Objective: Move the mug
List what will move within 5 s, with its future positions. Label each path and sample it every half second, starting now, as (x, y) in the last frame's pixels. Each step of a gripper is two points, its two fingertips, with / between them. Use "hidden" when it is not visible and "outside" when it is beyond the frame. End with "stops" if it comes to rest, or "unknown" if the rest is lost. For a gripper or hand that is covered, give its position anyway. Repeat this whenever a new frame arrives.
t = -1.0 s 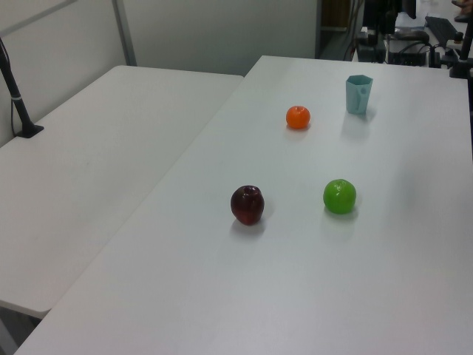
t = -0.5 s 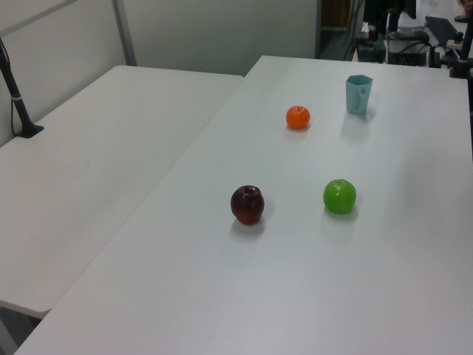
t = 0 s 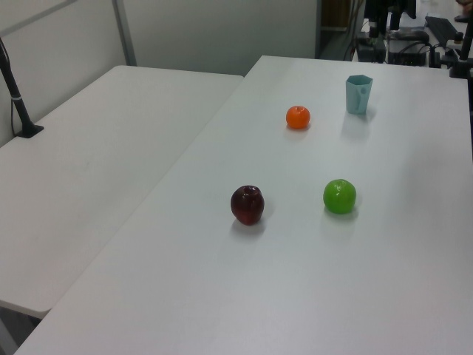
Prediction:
teal hexagonal mug: (358, 95) (358, 95) (358, 95) (358, 95) (358, 95) (358, 95) (359, 95) (359, 94) (355, 90) (345, 74) (346, 94)
gripper: (394, 30)/(375, 38) (381, 37)/(357, 42) (373, 63)/(347, 68) (372, 89)/(348, 94) (373, 98)/(351, 102) (370, 100)/(354, 103) (368, 101)/(357, 103) (366, 101)/(359, 102) (363, 97)/(356, 98) (355, 80)/(348, 82) (358, 98)/(353, 102)

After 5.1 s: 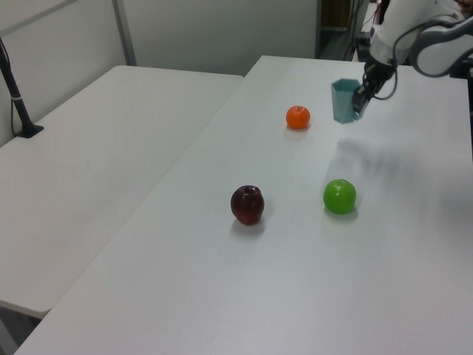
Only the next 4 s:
teal hexagonal mug: (347, 101) (356, 126) (356, 141) (350, 147) stops
gripper: (361, 106)/(357, 110) (376, 133)/(372, 138) (377, 149)/(373, 154) (368, 151)/(363, 158) (371, 143)/(361, 159) (377, 96)/(363, 114) (389, 46)/(378, 61) (391, 38)/(383, 49) (393, 36)/(383, 48)

